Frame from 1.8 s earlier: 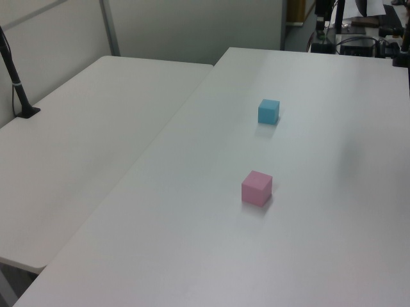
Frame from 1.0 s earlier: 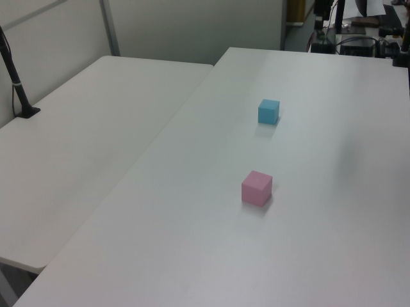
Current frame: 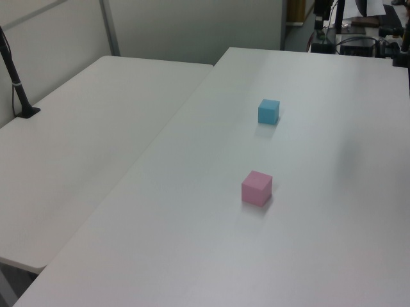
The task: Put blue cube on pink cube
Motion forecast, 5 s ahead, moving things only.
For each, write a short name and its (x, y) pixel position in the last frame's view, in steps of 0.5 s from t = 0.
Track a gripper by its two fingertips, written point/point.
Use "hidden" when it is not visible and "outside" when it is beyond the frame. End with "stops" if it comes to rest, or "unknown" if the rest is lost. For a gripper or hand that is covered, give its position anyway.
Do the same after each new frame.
gripper: (325, 21)/(318, 30) (325, 21)/(318, 30) (325, 21)/(318, 30) (325, 21)/(319, 30) (325, 21)/(319, 30) (325, 21)/(319, 30) (325, 22)/(319, 31) (323, 24)/(317, 33) (324, 23)/(318, 32) (310, 28)/(302, 37) (284, 60)/(274, 71)

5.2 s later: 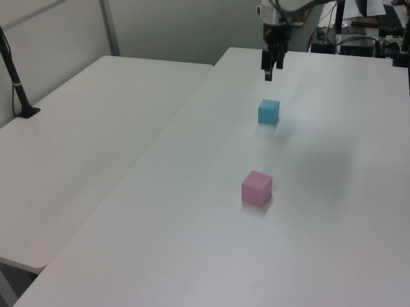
blue cube: (268, 112) (268, 112) (268, 112) (268, 112) (268, 112) (273, 100) (284, 77) (285, 78) (277, 102) (269, 129) (261, 152)
gripper: (279, 70)/(269, 81) (274, 78)/(265, 92) (275, 89)/(266, 103) (274, 98)/(265, 112) (273, 105)/(267, 115) (274, 93)/(268, 103) (290, 61)/(283, 70) (290, 70)/(283, 78) (285, 91)/(278, 99) (278, 122)/(269, 131) (265, 145)/(254, 155)

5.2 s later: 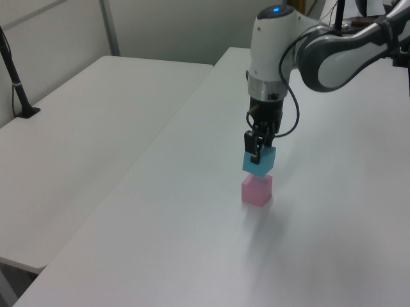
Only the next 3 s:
blue cube: (259, 160) (260, 170) stops
gripper: (266, 152)/(255, 163) (267, 161)/(256, 172) (269, 155)/(251, 173) (273, 124)/(254, 140) (296, 66)/(278, 81) (323, 28)/(311, 41) (324, 26)/(315, 38)

